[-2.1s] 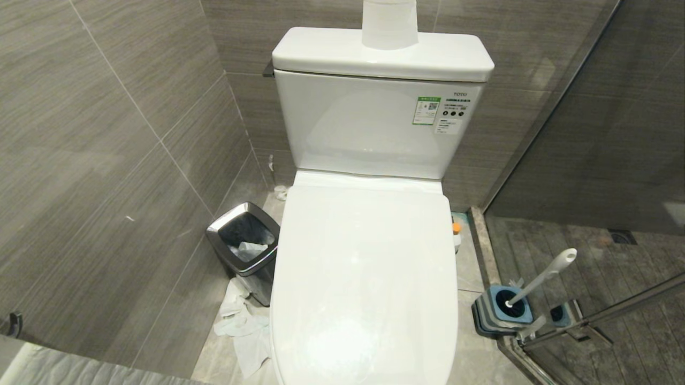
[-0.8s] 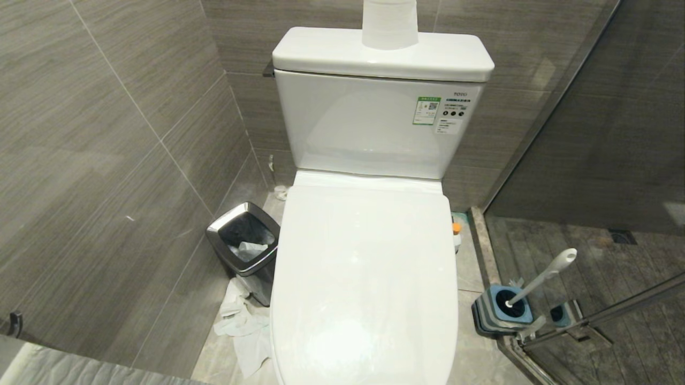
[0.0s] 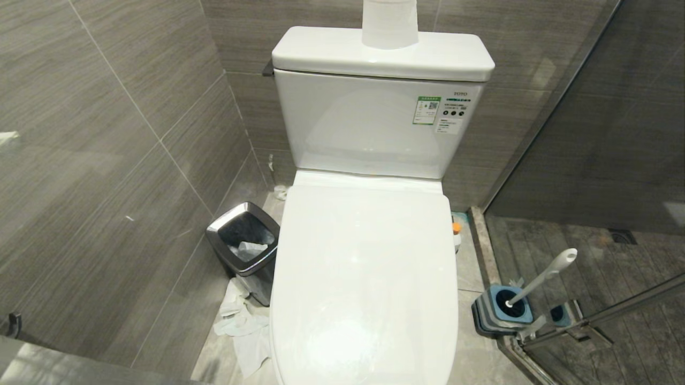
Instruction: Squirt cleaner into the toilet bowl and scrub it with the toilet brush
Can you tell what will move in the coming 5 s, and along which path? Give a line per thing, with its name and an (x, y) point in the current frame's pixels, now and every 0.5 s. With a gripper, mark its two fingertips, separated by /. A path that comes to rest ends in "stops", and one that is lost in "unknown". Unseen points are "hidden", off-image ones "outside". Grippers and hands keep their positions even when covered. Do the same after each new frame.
robot's left gripper: (15, 139)/(18, 139) (162, 131)/(164, 130) (227, 172)/(227, 172) (238, 211)/(240, 210) (245, 230)/(261, 222) (242, 262)/(256, 250) (244, 292)/(260, 285) (251, 315)/(271, 314) (261, 322)/(282, 324) (265, 328)/(287, 331) (275, 332)/(298, 338)

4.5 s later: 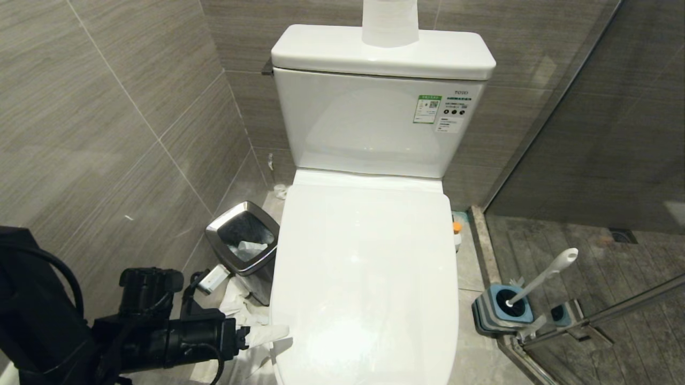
white toilet lid with seat: (364, 291) (366, 291) (368, 292) (375, 293) (375, 293) (374, 289) (377, 274) (380, 243) (383, 211) (387, 179) (387, 149)
robot's left gripper: (265, 328)/(288, 331) (275, 333)/(299, 338) (293, 336)/(316, 337) (322, 310)/(335, 286) (321, 317)/(330, 290) (306, 336)/(302, 305) (313, 302)/(303, 267) (321, 254)/(303, 208) (313, 203)/(267, 123) (310, 178)/(286, 129) (328, 151)/(333, 113)

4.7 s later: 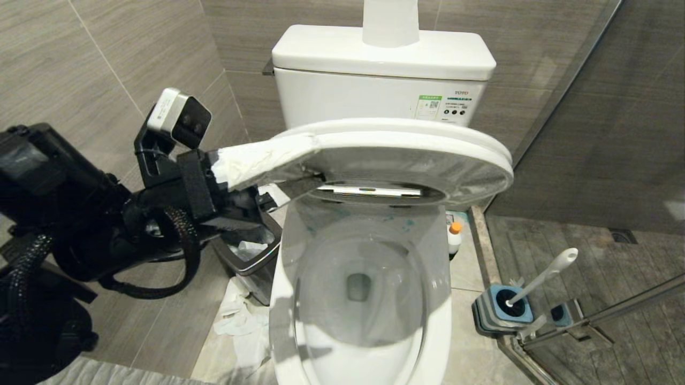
white toilet lid with seat: (389, 164) (386, 137) (384, 110) (380, 88) (380, 92) stops
robot's left gripper: (320, 169)/(315, 133) (332, 144)/(344, 114) (335, 121)/(358, 99) (328, 89)/(360, 71) (318, 75)/(353, 59) (317, 68)/(352, 40) (319, 30)/outside (175, 54)/outside outside outside outside

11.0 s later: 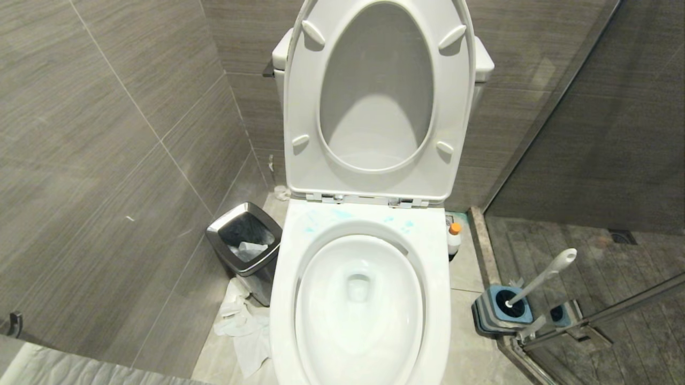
white toilet lid with seat: (379, 94) (385, 74) (394, 51) (396, 44) (397, 44) (397, 43) (397, 43) (397, 43) (399, 37) (405, 17) (408, 12)

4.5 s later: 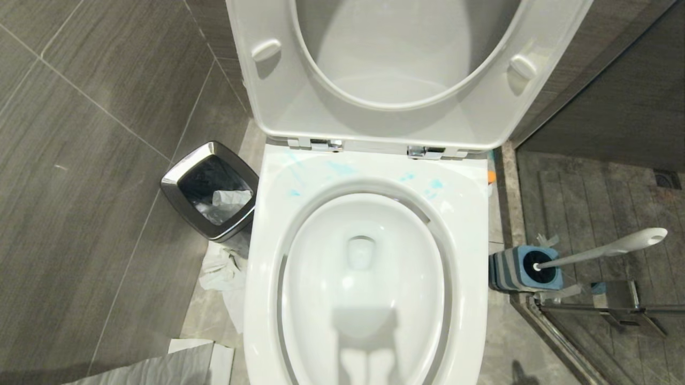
robot's right gripper: outside outside outside outside outside outside outside (677, 330)/(678, 329) (594, 315)/(595, 315) (562, 290)/(563, 290) (558, 301)/(559, 301)

